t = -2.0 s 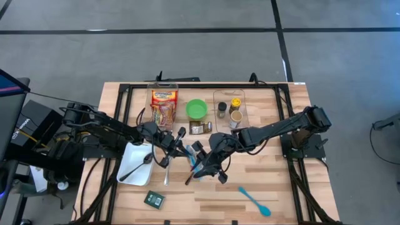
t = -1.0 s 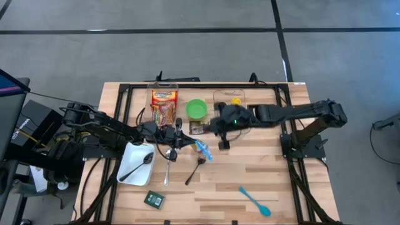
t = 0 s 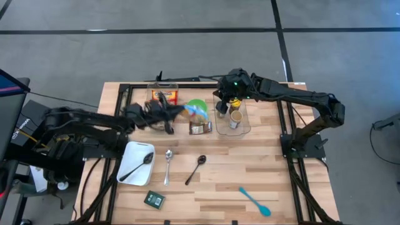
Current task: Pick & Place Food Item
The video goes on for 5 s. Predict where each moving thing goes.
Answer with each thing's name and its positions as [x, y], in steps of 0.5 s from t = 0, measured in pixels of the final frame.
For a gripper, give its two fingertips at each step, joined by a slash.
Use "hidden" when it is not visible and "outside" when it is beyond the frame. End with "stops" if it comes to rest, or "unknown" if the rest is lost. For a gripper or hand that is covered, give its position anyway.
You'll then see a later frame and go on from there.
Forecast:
blue snack bag: [194, 113] [182, 96] [169, 79] [169, 80] [171, 86] [169, 89] [168, 91] [167, 93] stops
robot's left gripper: [186, 106]/[186, 106] [162, 76]/[162, 76] [161, 72]/[161, 72] [163, 74]/[163, 74] [163, 78]/[163, 78] [159, 85]/[159, 85] [161, 95]/[161, 95] [160, 99]/[160, 99] [158, 99]/[158, 99] [156, 98]/[159, 99] [158, 89]/[161, 91]
robot's right gripper: [213, 93]/[213, 93] [213, 93]/[213, 93] [213, 93]/[213, 93] [213, 93]/[213, 93] [211, 96]/[211, 96] [210, 98]/[210, 98] [210, 98]/[210, 98] [210, 98]/[210, 98] [207, 102]/[207, 102] [206, 106]/[206, 106] [209, 110]/[209, 110]

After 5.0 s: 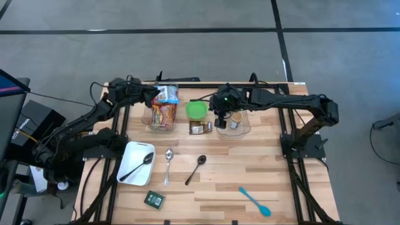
robot's left gripper: [158, 89]/[161, 91] [170, 99]/[170, 101] [174, 127]/[174, 127] [173, 131]/[173, 131] stops
robot's right gripper: [209, 110]/[209, 110] [210, 118]/[210, 118] [221, 140]/[221, 140] [235, 159]/[235, 159] [244, 176]/[244, 176] [249, 186]/[250, 186] [252, 199]/[252, 199] [258, 204]/[258, 204] [254, 198]/[254, 198] [251, 196]/[251, 196] [254, 194]/[254, 194]

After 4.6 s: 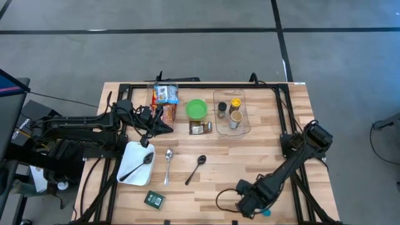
robot's right gripper: [252, 198]/[252, 198] [254, 192]/[254, 192] [255, 204]/[255, 204] [258, 202]/[258, 202] [257, 203]/[260, 198] [255, 203]/[259, 199] stops

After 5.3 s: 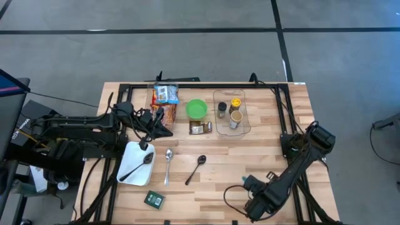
teal spoon: [258, 191] [246, 164] [233, 148] [221, 133] [217, 129] [215, 129] [213, 128] stops
robot's left gripper: [173, 135]/[173, 135] [173, 135]/[173, 135] [175, 128]/[175, 128] [188, 126]/[188, 126] [191, 129]/[191, 129] [193, 123]/[193, 127] [200, 124]/[200, 130] [204, 123]/[203, 129] [203, 122]/[203, 126] stops
robot's right gripper: [260, 192]/[260, 192] [244, 162]/[244, 162] [232, 140]/[233, 139] [222, 130]/[222, 130] [215, 128]/[216, 127] [215, 127]/[216, 127] [214, 128]/[215, 127] [214, 128]/[214, 128] [214, 129]/[214, 128] [213, 129]/[214, 128] [213, 134]/[216, 128]

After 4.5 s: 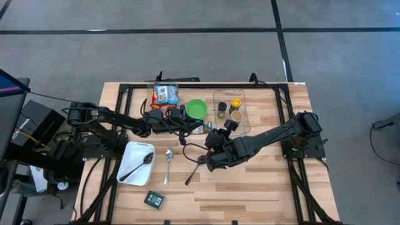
teal spoon: [211, 129] [211, 130] [212, 130] [212, 130] [209, 132] [182, 136] [164, 146] [148, 154] [136, 156] [134, 157] [134, 160]
robot's left gripper: [203, 123]/[203, 124] [203, 124]/[203, 124] [203, 124]/[203, 124] [203, 124]/[203, 124] [202, 126]/[202, 127] [176, 125]/[176, 126] [161, 134]/[161, 134] [149, 137]/[149, 137] [139, 141]/[139, 141] [139, 147]/[139, 147] [141, 152]/[141, 153]
robot's right gripper: [213, 129]/[214, 128] [213, 134]/[216, 128] [218, 141]/[221, 135] [233, 140]/[236, 137] [235, 140]/[235, 140] [234, 135]/[234, 135] [228, 132]/[228, 132] [225, 133]/[225, 133] [224, 127]/[224, 127] [223, 127]/[223, 127] [220, 128]/[221, 128]

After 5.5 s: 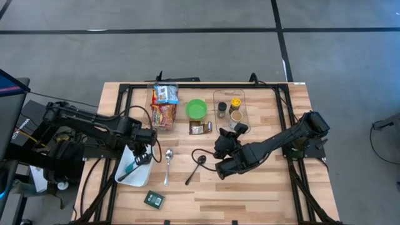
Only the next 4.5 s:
robot's left gripper: [142, 152]/[142, 154] [142, 151]/[143, 154] [142, 152]/[143, 155] [155, 151]/[155, 152] [175, 136]/[175, 136] [179, 147]/[179, 147] [183, 169]/[183, 169] [186, 177]/[186, 177] [185, 160]/[185, 160] [186, 148]/[186, 148]

